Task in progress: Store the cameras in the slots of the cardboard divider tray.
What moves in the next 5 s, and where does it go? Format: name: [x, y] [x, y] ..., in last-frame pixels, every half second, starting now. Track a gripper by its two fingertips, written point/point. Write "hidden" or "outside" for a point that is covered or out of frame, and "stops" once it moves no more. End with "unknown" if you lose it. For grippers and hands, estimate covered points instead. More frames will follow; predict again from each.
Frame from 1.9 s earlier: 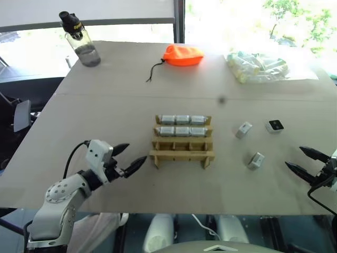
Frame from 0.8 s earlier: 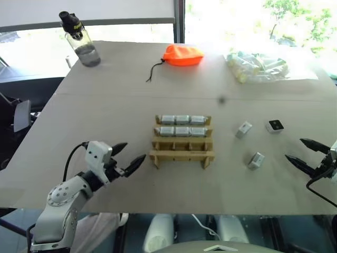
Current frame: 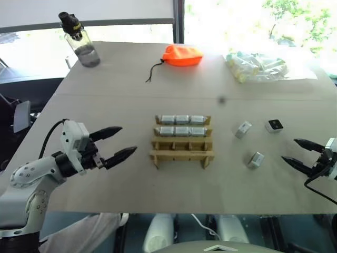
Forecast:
small silver camera with black face: [274, 126] [272, 125] [271, 125] [274, 124] [257, 110] [210, 116] [196, 120] [194, 124] [187, 126] [172, 138] [165, 140]
left gripper: [123, 128]/[137, 147] [145, 119]/[151, 150] [147, 124]/[151, 156] [145, 124]/[151, 155] [158, 105]/[168, 127] [186, 99]/[194, 114] [193, 108]/[199, 125] [192, 115]/[197, 128] [185, 117]/[190, 128] [170, 131]/[176, 142] [165, 134]/[171, 145]
right gripper: [294, 140]/[281, 156] [297, 131]/[285, 150] [284, 127]/[268, 135] [281, 124]/[266, 128] [263, 105]/[253, 117] [211, 106]/[213, 123] [196, 110]/[201, 125] [192, 115]/[199, 128] [207, 114]/[211, 139] [273, 131]/[271, 154] [295, 142]/[291, 166]

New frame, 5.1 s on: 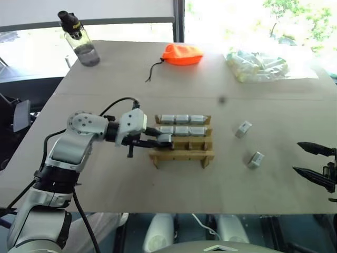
small silver camera: [256, 160] [256, 160] [256, 160] [256, 160] [256, 160] [256, 160] [256, 160] [254, 159] [244, 134] [196, 136] [180, 142]
left gripper: [164, 134]/[170, 144] [164, 139]/[167, 150] [167, 133]/[165, 159] [155, 131]/[158, 157] [154, 131]/[158, 158] [155, 130]/[158, 158] [156, 128]/[158, 157] [156, 128]/[158, 157] [160, 125]/[160, 157] [144, 137]/[145, 166] [137, 137]/[140, 167]
right gripper: [297, 143]/[293, 168] [294, 143]/[291, 168] [291, 143]/[288, 169] [266, 152]/[258, 174] [266, 151]/[247, 165] [264, 153]/[247, 163] [262, 156]/[247, 161] [260, 156]/[246, 158] [244, 129]/[231, 138] [195, 129]/[191, 142] [177, 135]/[177, 148]

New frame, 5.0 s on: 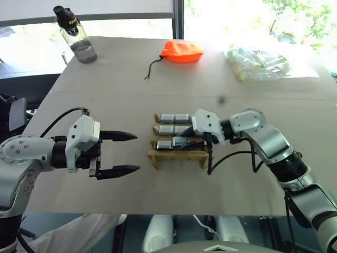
small silver camera: hidden hidden hidden [240, 128] [240, 128] [240, 128] [237, 126] [219, 115] [202, 136] [201, 141] [195, 143]
left gripper: [137, 137]/[140, 167] [137, 139]/[140, 169] [138, 138]/[140, 169] [145, 135]/[145, 166] [143, 140]/[146, 171] [143, 142]/[146, 172] [143, 141]/[147, 171] [145, 138]/[148, 168] [149, 134]/[151, 164] [151, 135]/[152, 166] [150, 139]/[152, 168]
right gripper: [177, 135]/[177, 148] [180, 139]/[181, 155] [198, 124]/[197, 151] [258, 106]/[246, 128] [245, 118]/[257, 139] [237, 118]/[253, 137] [235, 121]/[241, 129] [220, 108]/[222, 120] [203, 130]/[205, 141] [201, 134]/[203, 146] [196, 137]/[199, 148]

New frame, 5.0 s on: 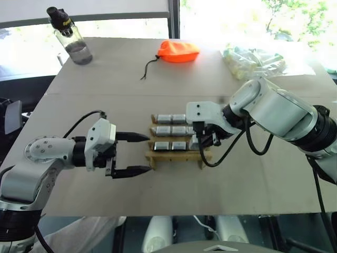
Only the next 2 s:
right gripper: [196, 137]/[199, 148] [194, 138]/[197, 149] [201, 136]/[203, 150] [209, 134]/[210, 151] [221, 137]/[223, 157]

